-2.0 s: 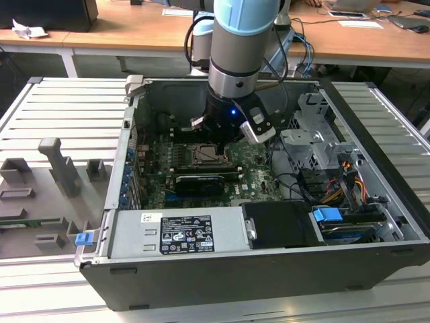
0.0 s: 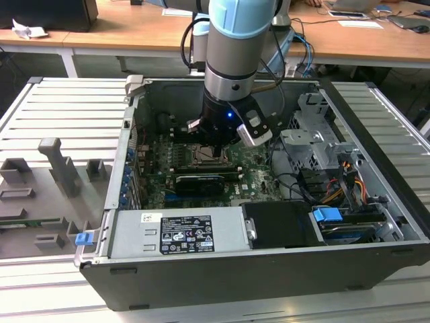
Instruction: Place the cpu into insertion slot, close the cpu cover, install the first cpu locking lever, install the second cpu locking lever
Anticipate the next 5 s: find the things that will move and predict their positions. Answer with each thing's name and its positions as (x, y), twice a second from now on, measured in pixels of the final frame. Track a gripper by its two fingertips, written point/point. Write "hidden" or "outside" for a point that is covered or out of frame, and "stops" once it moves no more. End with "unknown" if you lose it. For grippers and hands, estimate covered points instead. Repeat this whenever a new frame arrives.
gripper: (217, 157)/(217, 157) (217, 158)/(217, 158) (216, 158)/(216, 158) (213, 159)/(213, 159) (206, 161)/(206, 161) (205, 163)/(205, 163) stops

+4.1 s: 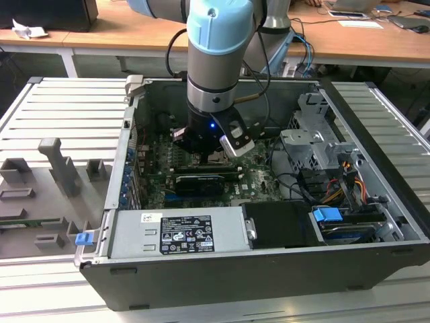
metal CPU locking lever: (212, 158) (212, 158) (212, 159) (211, 160) (210, 160) (209, 161) (208, 162) (206, 164) stops
gripper: (205, 164)/(204, 164) (205, 164)/(204, 164) (204, 164)/(204, 164) (203, 164)/(203, 164) (200, 166)/(200, 166) (197, 167)/(197, 167) (196, 168)/(196, 168) (194, 168)/(193, 168) stops

